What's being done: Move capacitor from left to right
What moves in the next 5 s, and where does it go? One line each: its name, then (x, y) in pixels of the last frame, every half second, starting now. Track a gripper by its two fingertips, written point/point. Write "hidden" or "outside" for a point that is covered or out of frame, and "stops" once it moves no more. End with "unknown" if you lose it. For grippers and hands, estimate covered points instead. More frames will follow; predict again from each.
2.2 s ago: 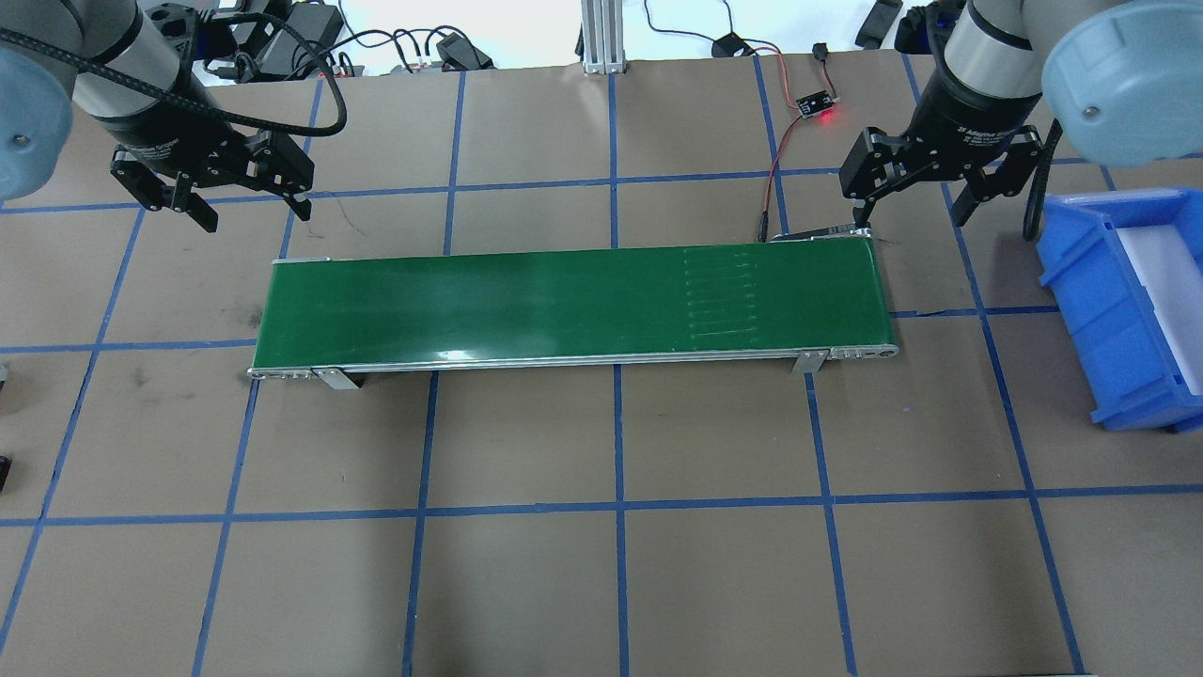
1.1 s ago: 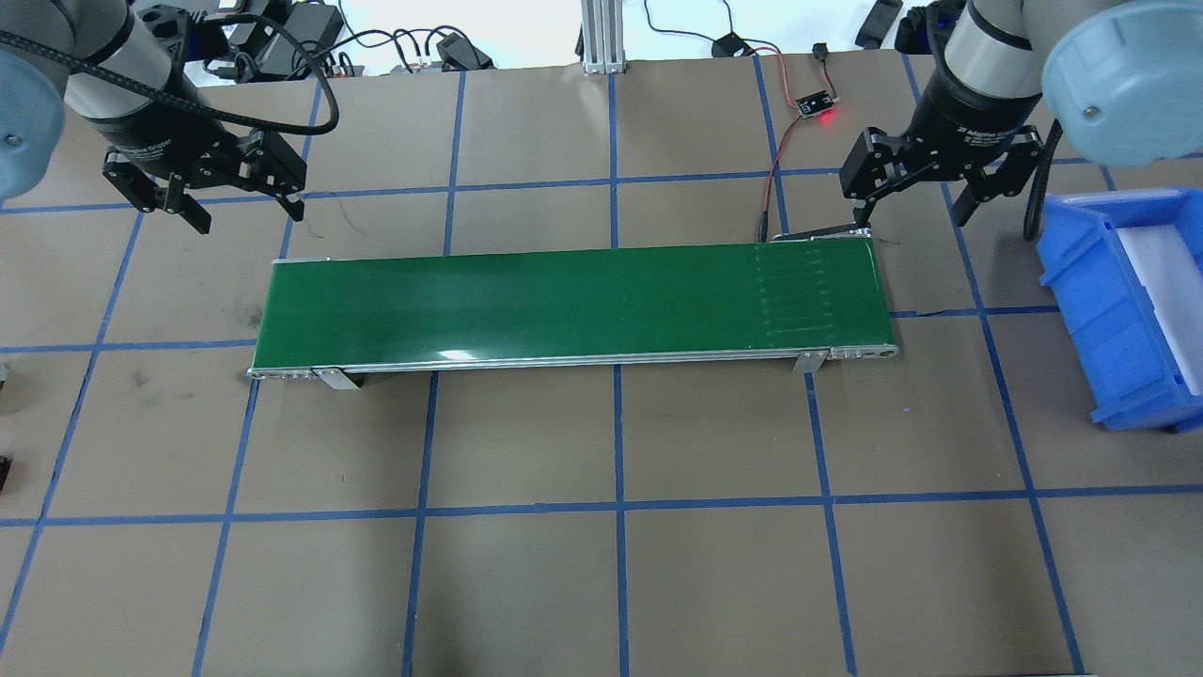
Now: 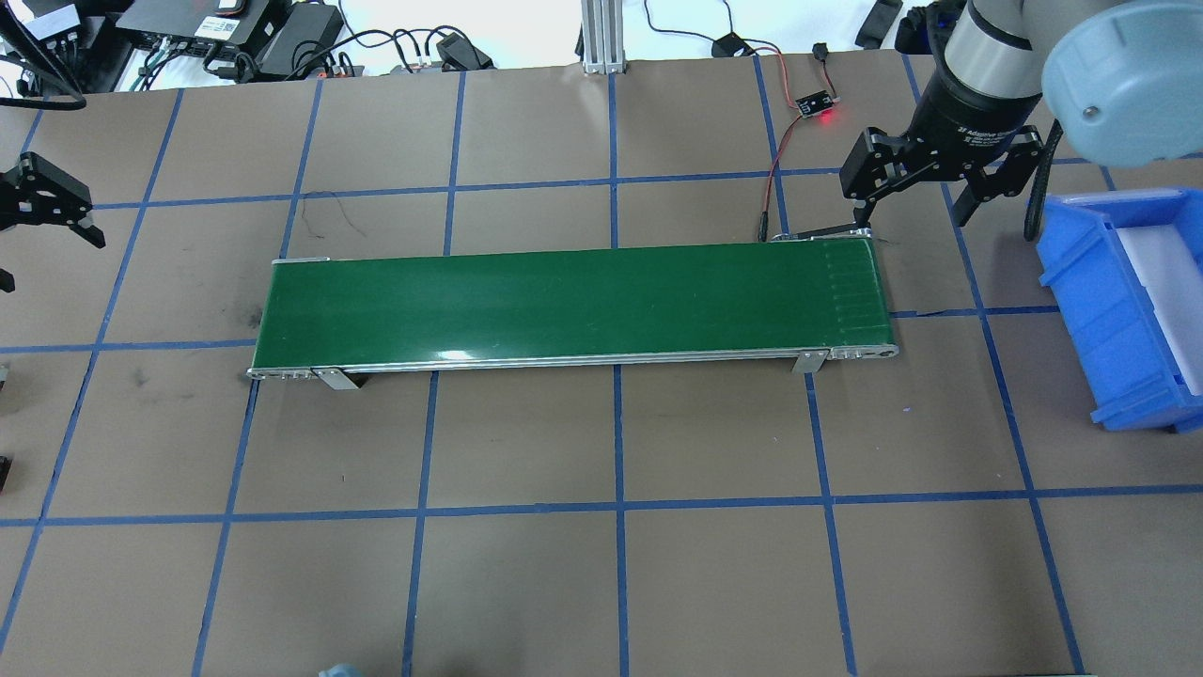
robot's left gripper: (23, 284)/(105, 243) outside/(61, 302) outside/(21, 376) outside outside outside/(11, 433) outside/(22, 447) outside/(21, 471) outside/(25, 484) outside/(14, 497) outside/(8, 497)

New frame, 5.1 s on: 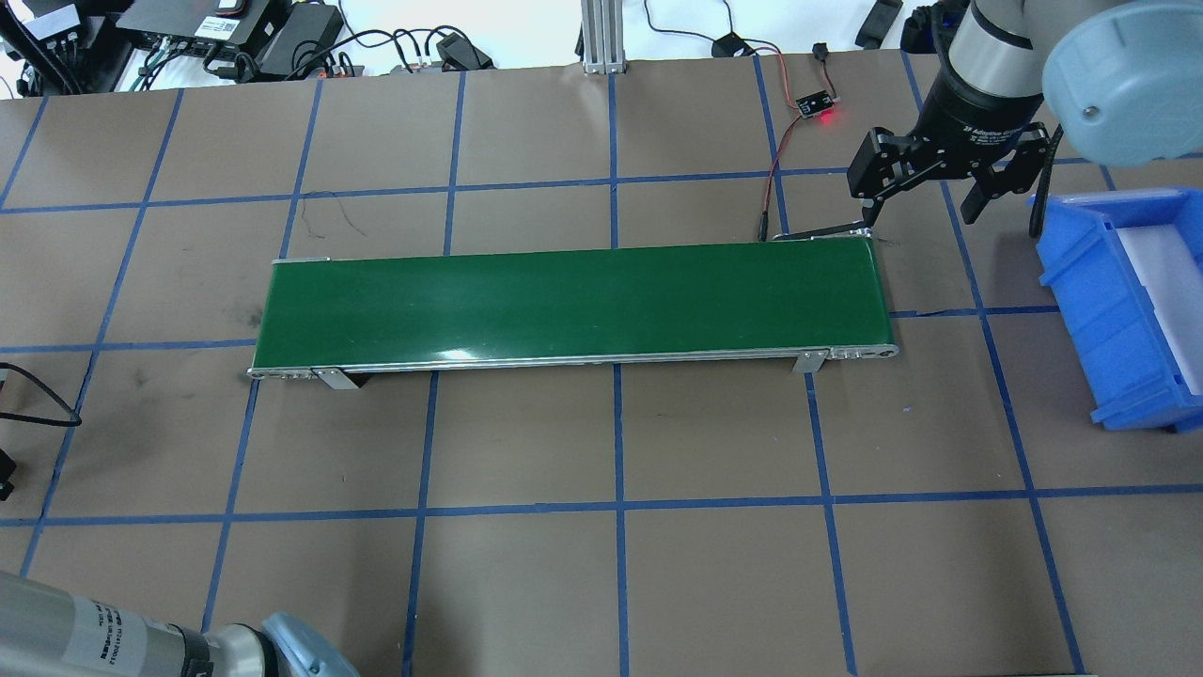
dark cylindrical capacitor: (2, 474) (2, 474) (2, 474) (2, 474) (2, 474) (1, 471) (0, 468) hidden hidden (54, 333) (130, 324)
robot's left gripper: outside/(8, 496) outside/(17, 472) outside/(29, 452) outside/(25, 460) outside/(21, 469) outside/(7, 481) outside outside outside (48, 328)/(82, 331) (128, 325)/(160, 326)

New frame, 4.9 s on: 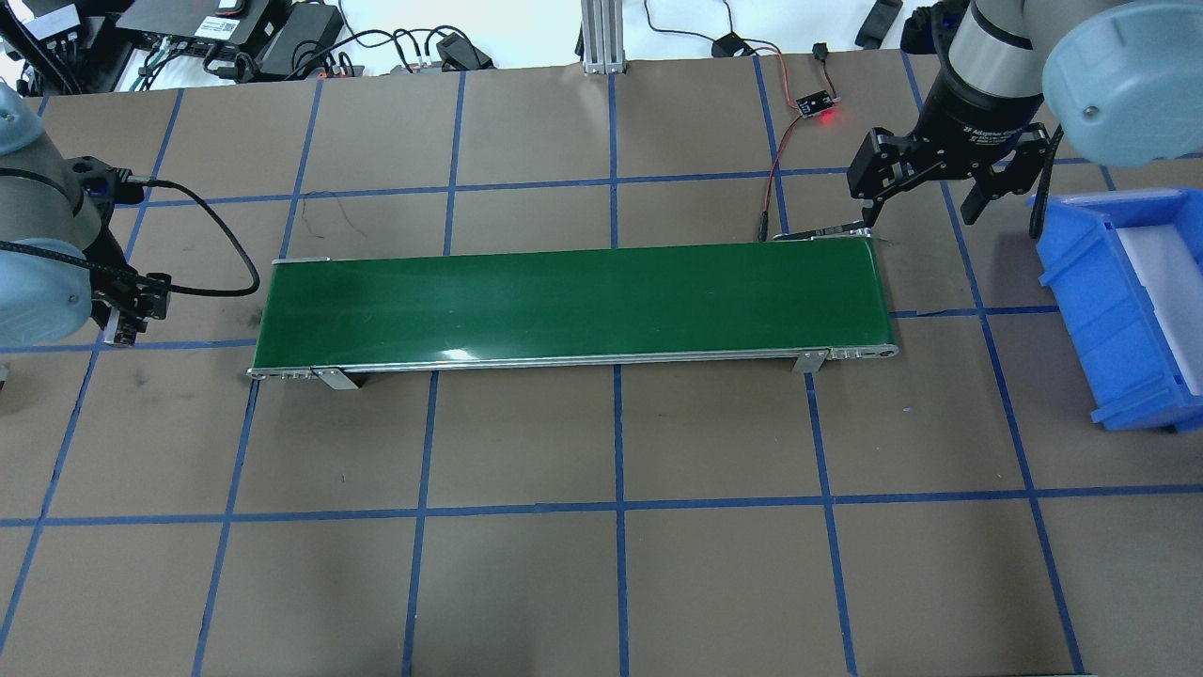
dark cylindrical capacitor: (120, 325) (200, 314) (265, 309) (295, 311) (306, 305) (324, 292) (355, 290) (388, 289) (420, 288) (449, 288) (478, 286)
robot's left gripper: (116, 326)/(149, 327) (195, 314)/(224, 316) (267, 309)/(294, 311) (292, 314)/(317, 316) (296, 305)/(321, 306) (287, 271)/(342, 274) (258, 228)/(326, 232) (219, 160)/(294, 166) (211, 148)/(287, 157) (200, 138)/(278, 146) (189, 194)/(272, 197)
robot's right gripper: (871, 219)/(963, 217) (871, 219)/(963, 217) (871, 219)/(963, 217) (871, 219)/(963, 217) (871, 219)/(963, 217) (871, 219)/(963, 218) (871, 219)/(963, 218) (874, 221)/(967, 217) (878, 231)/(970, 224) (872, 242)/(962, 236) (852, 257)/(936, 252)

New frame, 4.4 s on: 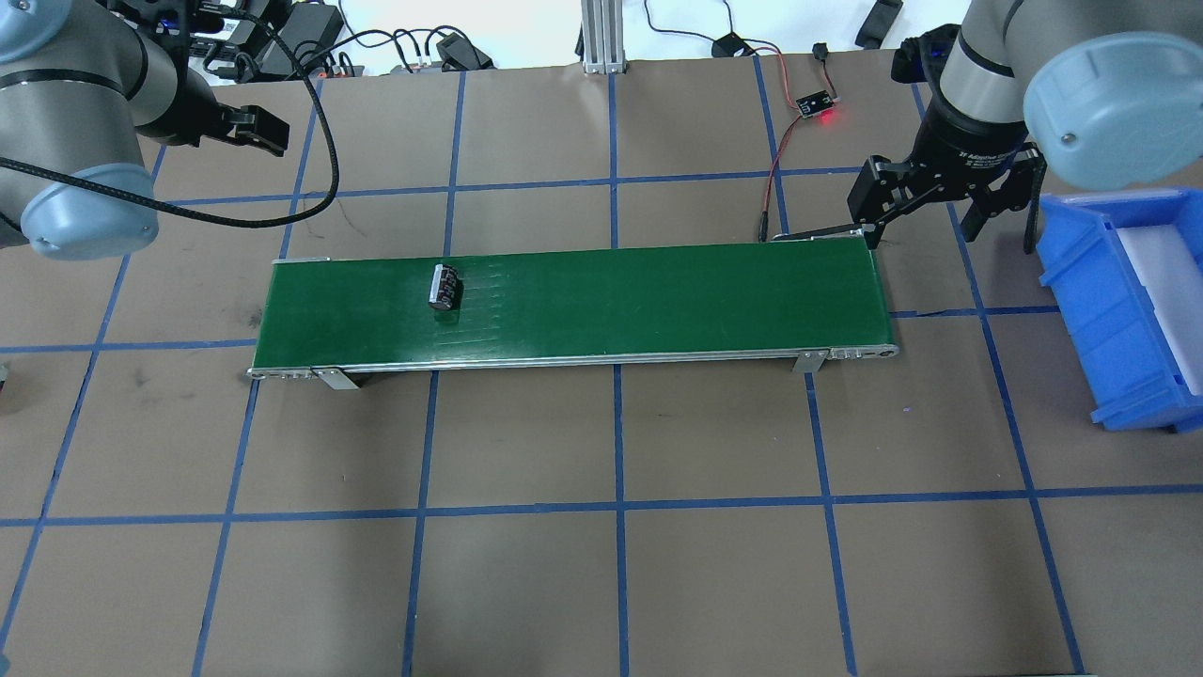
dark cylindrical capacitor: (445, 288) (475, 286) (505, 285) (535, 284) (563, 283) (592, 281) (622, 279) (652, 278) (682, 277) (712, 275) (746, 275)
robot's left gripper: (203, 140)/(280, 148) (188, 180)/(270, 185) (188, 252)/(272, 249) (190, 265)/(276, 257) (238, 262)/(328, 256) (215, 243)/(308, 241) (204, 238)/(300, 236) (216, 238)/(310, 235) stops
robot's right gripper: (874, 241)/(964, 234) (856, 256)/(940, 250) (824, 256)/(902, 256) (801, 263)/(875, 266) (785, 272)/(856, 278) (779, 278)/(849, 285) (774, 280)/(843, 288) (778, 281)/(845, 289) (781, 274)/(848, 283) stops

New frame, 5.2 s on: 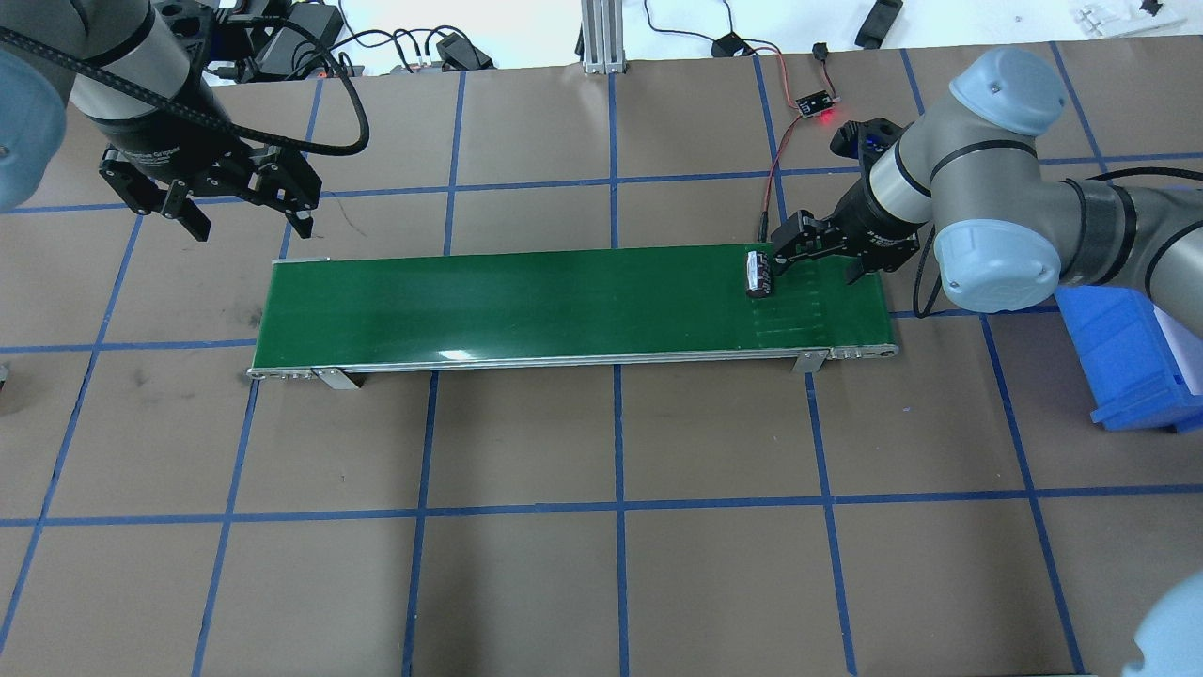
dark cylindrical capacitor: (759, 275) (792, 275) (806, 275) (820, 276) (870, 249) (990, 224) (1090, 233) (1138, 262) (1186, 291) (1176, 301) (1168, 301)
robot's right gripper: (780, 268)/(845, 277) (779, 268)/(843, 276) (784, 275)/(837, 282) (810, 283)/(834, 286) (844, 261)/(870, 264) (972, 230)/(1002, 230) (1130, 233)/(1163, 231) outside (1200, 302)/outside (1169, 311)/(1194, 309) (1153, 306)/(1177, 304)

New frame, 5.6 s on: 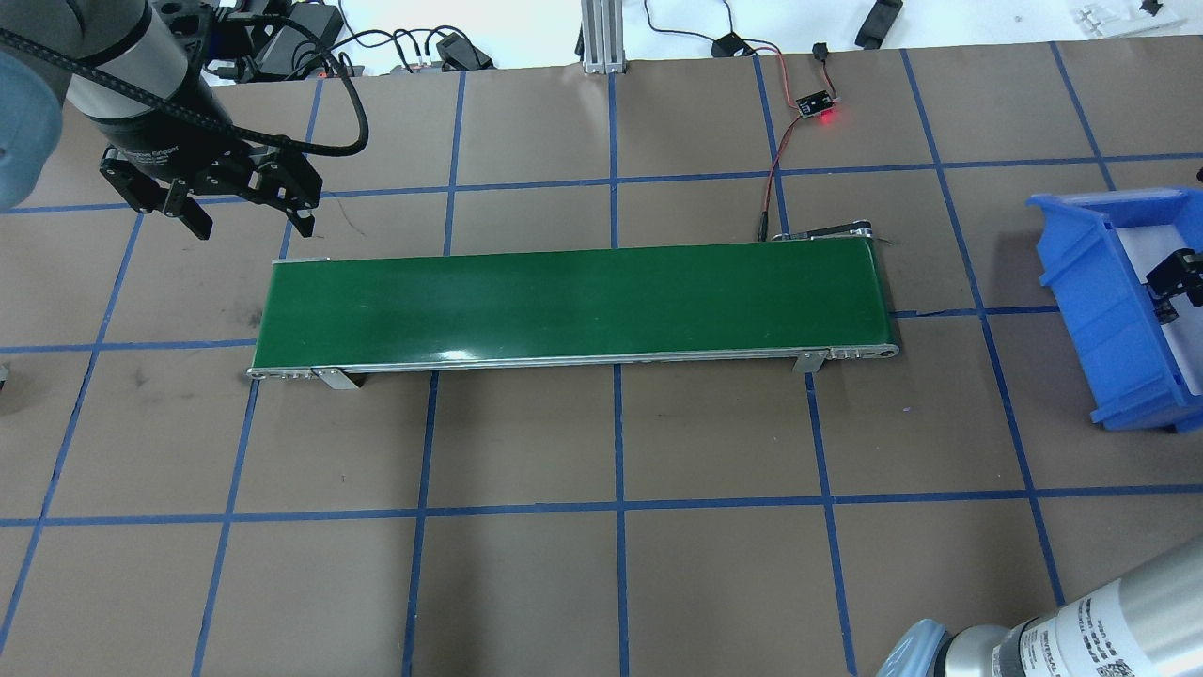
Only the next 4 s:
robot's right gripper: (1154, 302)/(1196, 298) (1185, 276)/outside outside (1156, 194)/outside (1007, 178)/(1106, 177) (913, 188)/(1012, 186) (834, 209)/(933, 208) (821, 217)/(920, 217) (821, 219)/(919, 219)

